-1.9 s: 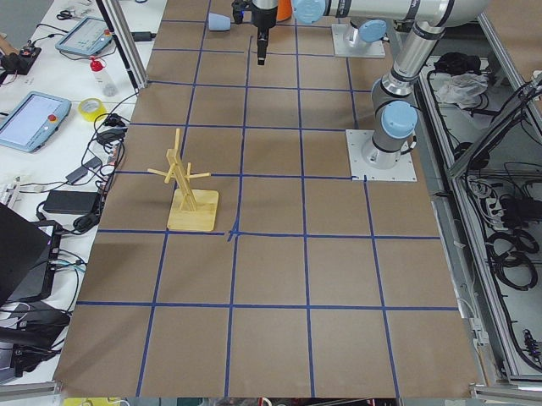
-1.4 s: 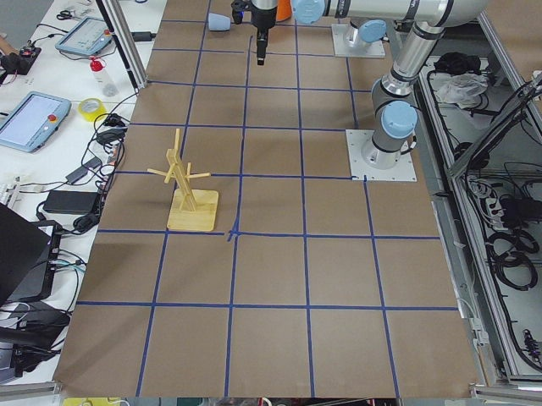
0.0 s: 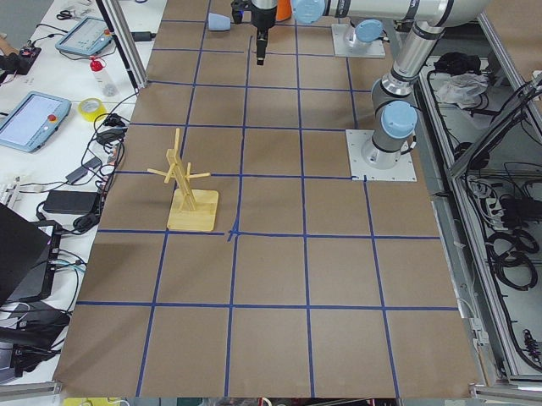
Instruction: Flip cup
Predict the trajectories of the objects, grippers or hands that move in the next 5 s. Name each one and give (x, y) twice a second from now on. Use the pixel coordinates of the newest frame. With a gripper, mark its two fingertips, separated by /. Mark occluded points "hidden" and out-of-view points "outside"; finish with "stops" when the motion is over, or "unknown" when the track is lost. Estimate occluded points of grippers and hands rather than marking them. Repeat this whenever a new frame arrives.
light blue cup: (218, 22) (218, 22) (218, 22) (218, 22) (218, 22) (218, 21) (216, 19) (212, 24) (210, 41) (217, 67) (230, 92)
robot's right gripper: outside outside (223, 10)/outside (219, 22)/(221, 10) (221, 29)/(222, 18) (219, 30)/(221, 19) (216, 29)/(217, 20) (209, 27)/(209, 16) (213, 49)/(207, 38) (225, 72)/(211, 63) (237, 95)/(221, 90)

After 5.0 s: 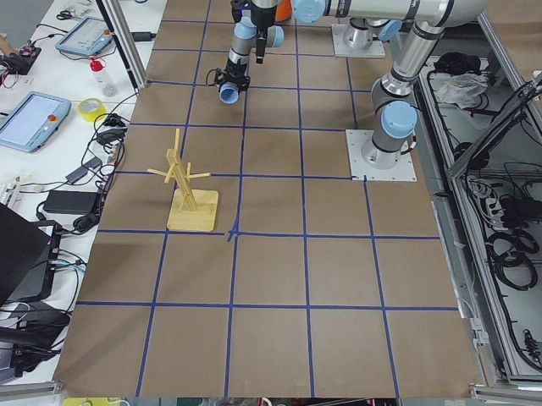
robot's left gripper: (259, 64)/(261, 47) (259, 64)/(261, 47) (259, 64)/(261, 47) (258, 65)/(260, 47) (255, 69)/(256, 49) (241, 89)/(242, 66) (228, 104)/(228, 80) (231, 106)/(232, 85) (233, 101)/(233, 83) (230, 88)/(230, 81) (225, 80)/(225, 79)
robot's right gripper: (236, 94)/(220, 89) (240, 101)/(224, 97) (242, 102)/(226, 99) (244, 101)/(225, 97) (245, 92)/(226, 86) (237, 59)/(220, 49) (231, 18)/(224, 5) outside outside outside outside

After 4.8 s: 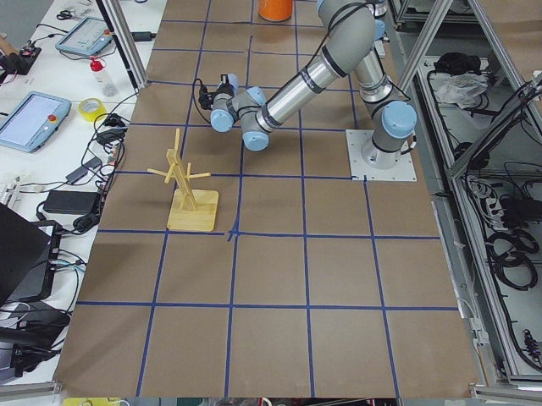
light blue cup: (229, 85) (218, 105) (206, 125) (201, 135) (203, 137) stops
robot's left gripper: (228, 82)/(228, 81) (210, 84)/(210, 83) (197, 112)/(198, 111) (204, 128)/(205, 127) (203, 126)/(204, 124) (200, 116)/(207, 101) (221, 79)/(227, 62) (239, 62)/(242, 44) (240, 50)/(243, 33) (241, 56)/(245, 41) (238, 60)/(242, 45)

